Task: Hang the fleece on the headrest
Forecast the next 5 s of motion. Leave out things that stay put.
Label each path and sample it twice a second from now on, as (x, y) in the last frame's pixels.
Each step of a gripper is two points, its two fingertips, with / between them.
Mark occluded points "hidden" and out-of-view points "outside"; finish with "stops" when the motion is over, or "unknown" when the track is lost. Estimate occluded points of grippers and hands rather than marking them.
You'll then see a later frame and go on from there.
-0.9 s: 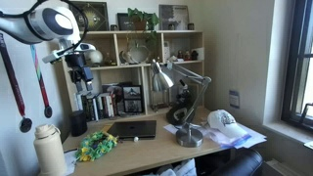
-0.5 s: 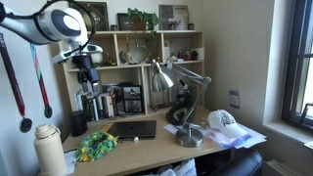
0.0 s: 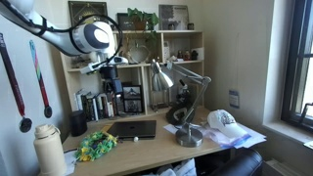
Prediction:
light grey fleece: (175, 171) (175, 171) (175, 171) (175, 171) (175, 171) (175, 171) (175, 169) (173, 165) (172, 151) (178, 134) (197, 131)
gripper: (119, 103)/(110, 101) (143, 127)/(135, 123) (155, 150)/(147, 144) (164, 165)/(155, 158) outside/(158, 171) outside outside (167, 160)/(166, 159) (170, 125)/(169, 126) (173, 84)/(173, 86) (208, 87)/(208, 89)

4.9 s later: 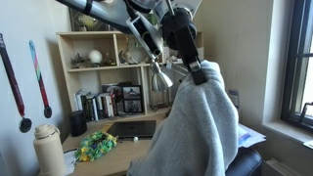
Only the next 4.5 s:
light grey fleece: (196, 130) (209, 137) (222, 145) (235, 153) (228, 160) (198, 166) stops
gripper: (204, 84)/(204, 87) (229, 101)/(230, 104) (246, 125)/(247, 129) (276, 157)/(278, 161) outside (303, 161)/outside (231, 104)/(243, 121) (180, 77)/(186, 87) (155, 60)/(157, 68) (150, 58)/(148, 64)

